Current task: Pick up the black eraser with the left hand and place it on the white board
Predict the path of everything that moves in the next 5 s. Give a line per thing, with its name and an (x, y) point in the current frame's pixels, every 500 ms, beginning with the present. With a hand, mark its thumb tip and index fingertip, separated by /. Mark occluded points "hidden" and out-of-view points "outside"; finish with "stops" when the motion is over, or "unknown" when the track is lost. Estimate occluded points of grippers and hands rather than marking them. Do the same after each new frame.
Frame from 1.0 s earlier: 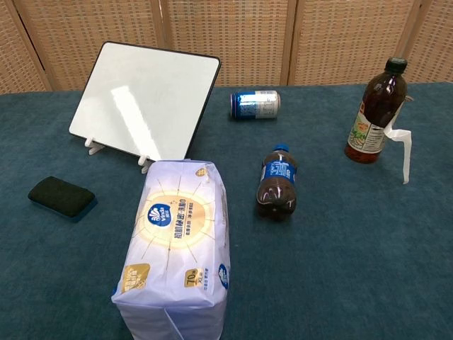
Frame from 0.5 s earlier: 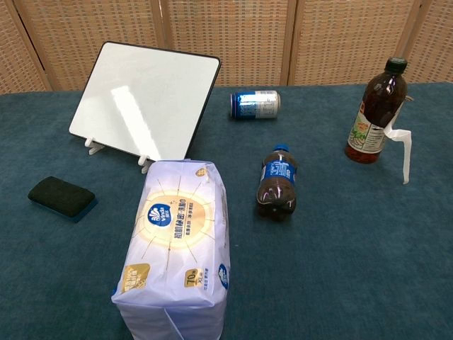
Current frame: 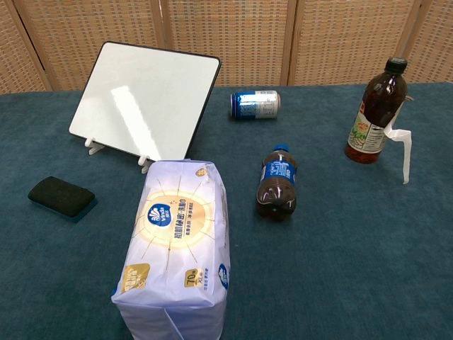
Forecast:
black eraser: (62, 198) (62, 198) (62, 198) (62, 198) (62, 198) (62, 198) (63, 199) (70, 165) (75, 109) (98, 71) (136, 77)
left robot hand: outside outside outside (4, 189)/(42, 145) (35, 200)/(72, 163) (44, 211)/(80, 176) (50, 213)/(78, 186) (59, 180)/(82, 152) (69, 125)/(84, 94) (95, 87)/(106, 56) (131, 92)/(142, 63)

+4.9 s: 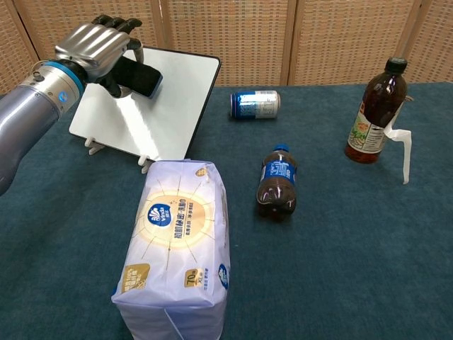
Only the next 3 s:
black eraser: (134, 76) (142, 81) stops
left robot hand: (130, 91)/(140, 62) (137, 94)/(148, 67) (138, 96)/(148, 67) (136, 97)/(150, 53) (121, 88)/(141, 10) outside outside

